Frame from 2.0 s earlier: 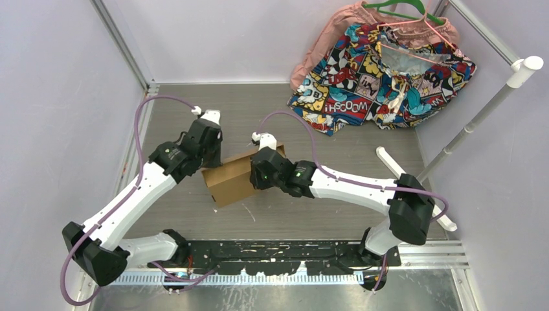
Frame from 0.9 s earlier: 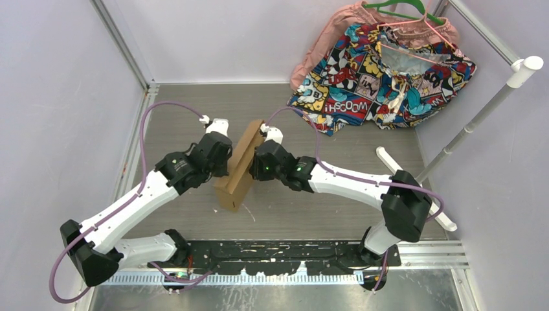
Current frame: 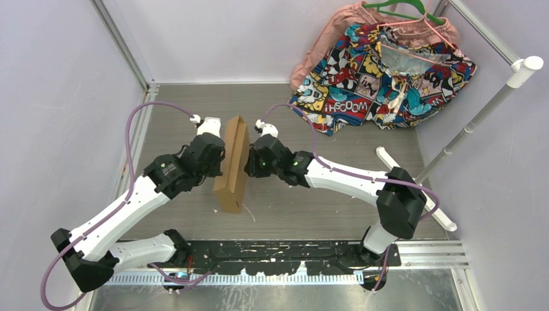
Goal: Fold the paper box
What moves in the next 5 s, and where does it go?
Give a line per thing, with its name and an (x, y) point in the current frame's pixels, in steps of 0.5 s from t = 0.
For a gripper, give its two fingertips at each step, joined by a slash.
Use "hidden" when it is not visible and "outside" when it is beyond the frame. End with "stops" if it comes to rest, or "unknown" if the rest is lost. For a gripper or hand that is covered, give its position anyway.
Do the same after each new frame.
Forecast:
robot's left gripper: (214, 161)/(217, 162) (225, 160)/(229, 160) (231, 162)/(234, 162) (233, 162)/(236, 162) (236, 161)/(239, 161) (233, 160)/(236, 160) (231, 160)/(234, 160) (231, 160)/(234, 160) stops
robot's right gripper: (246, 168)/(250, 168) (246, 167)/(250, 167) (247, 169)/(251, 169) (247, 170)/(251, 170) (255, 146)/(262, 145) (249, 132)/(254, 130) (244, 120)/(249, 118) (245, 126)/(248, 124) (243, 154)/(246, 152) (236, 178)/(238, 176) (228, 188)/(230, 186)

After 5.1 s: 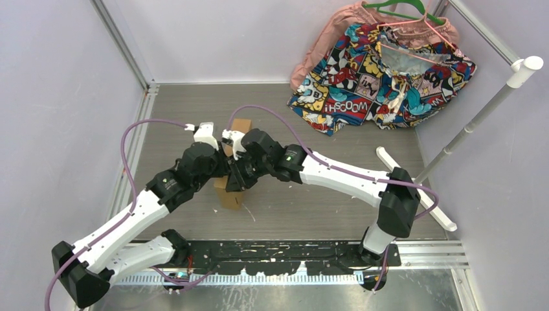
brown cardboard box: (233, 164) (235, 163) (243, 162) (253, 165) (256, 171) (260, 177) (261, 181) (267, 181) (282, 173) (287, 169) (287, 169)
robot's left gripper: (226, 160)/(229, 160) (228, 160)/(231, 160) (240, 158)/(242, 159) (264, 165)/(266, 166) (275, 181)/(280, 183) (224, 190)/(243, 192) (223, 202)/(226, 201) (222, 184)/(224, 184) (204, 165)/(230, 162) (175, 159)/(202, 154) (159, 172)/(184, 164)
robot's right gripper: (227, 189)/(229, 187) (237, 177)/(241, 175) (268, 142)/(274, 141) (297, 168)/(303, 168) (313, 137)/(322, 138) (295, 134)/(304, 134) (290, 154)/(297, 153) (301, 176)/(308, 175) (320, 151)/(346, 152) (356, 144)/(382, 151) (357, 149)/(380, 157)

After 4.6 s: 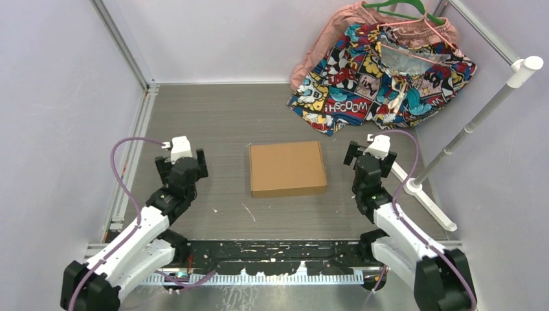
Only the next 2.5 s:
robot's left gripper: (169, 166)/(196, 160) (165, 172)/(189, 166) (175, 153)/(199, 151) (182, 149)/(204, 148) stops
robot's right gripper: (357, 149)/(382, 156) (357, 150)/(380, 158) (356, 148)/(378, 155) (353, 146)/(375, 153) stops

